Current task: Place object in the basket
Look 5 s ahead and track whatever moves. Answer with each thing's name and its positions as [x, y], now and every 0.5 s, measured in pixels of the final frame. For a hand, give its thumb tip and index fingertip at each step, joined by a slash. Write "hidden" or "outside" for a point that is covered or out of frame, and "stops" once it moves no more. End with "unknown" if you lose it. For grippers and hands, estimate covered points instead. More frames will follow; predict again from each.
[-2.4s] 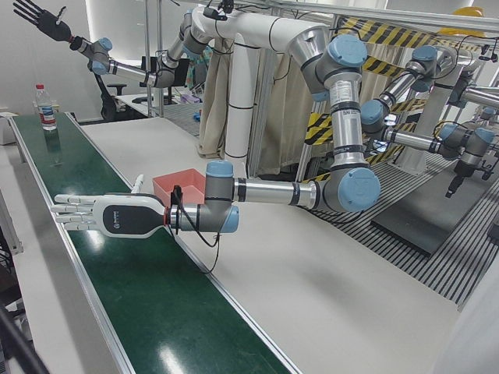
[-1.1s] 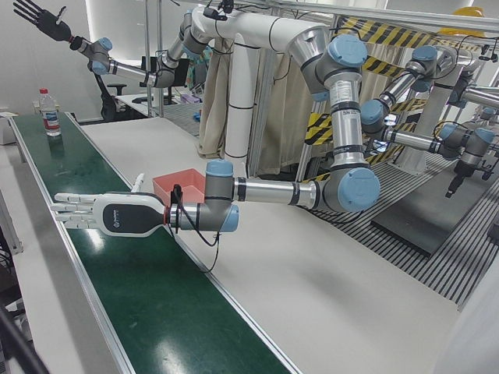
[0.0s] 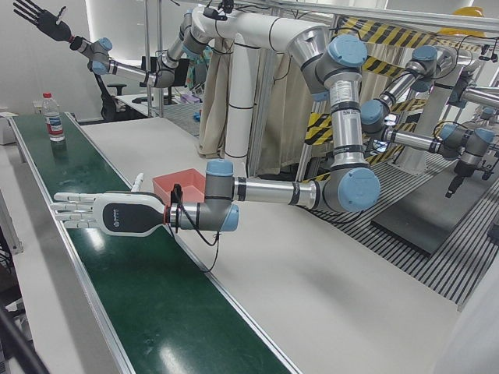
clear plastic water bottle with red cap: [53, 118] [55, 121] [57, 123] [59, 125] [60, 127] [62, 130] [64, 132] [66, 135] [68, 137] [70, 140] [72, 143]

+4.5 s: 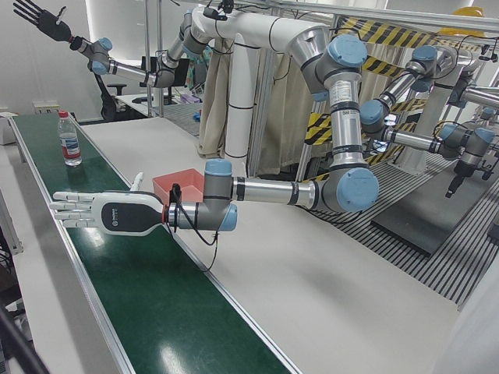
clear plastic water bottle with red cap: [69, 139] [71, 143] [74, 146] [76, 149] [78, 152] [80, 155] [83, 159] [86, 163] [88, 166] [91, 170] [94, 174]
right robot hand: [141, 174]/[54, 196] [141, 174]/[53, 196] [141, 173]/[53, 195] [142, 173]/[53, 195] [141, 171]/[53, 193] [139, 169]/[52, 191] [139, 168]/[55, 190] [138, 168]/[57, 188] [137, 168]/[57, 186] [136, 168]/[57, 184] [135, 167]/[57, 181]

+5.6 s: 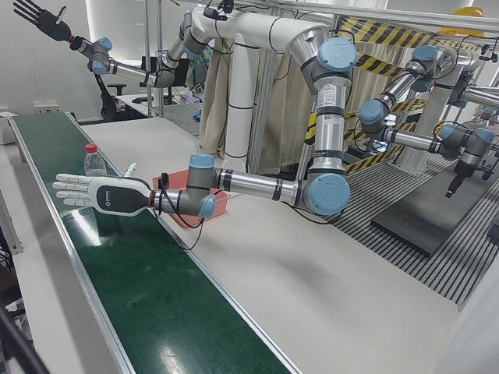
clear plastic water bottle with red cap: [97, 179] [99, 181] [100, 184] [103, 182] [115, 173] [133, 162] [151, 151] [163, 147] [170, 148] [177, 151] [186, 169]
right robot hand: [134, 164]/[57, 177] [128, 165]/[60, 175] [123, 166]/[64, 174] [114, 166]/[74, 170] [119, 162]/[92, 161] [138, 153]/[114, 151] [157, 144]/[136, 141] [172, 136]/[147, 137] [182, 129]/[150, 137] [191, 123]/[153, 138] [189, 121]/[149, 138]

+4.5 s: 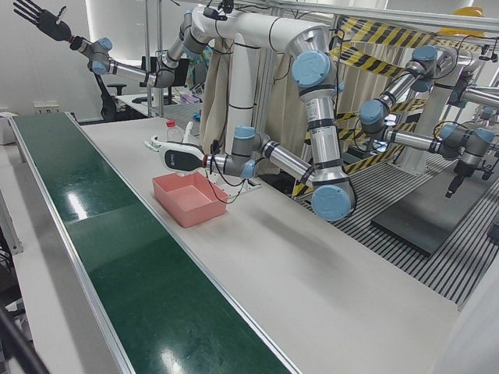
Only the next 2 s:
clear plastic water bottle with red cap: [176, 150] [185, 167] [194, 185] [202, 196] [207, 200]

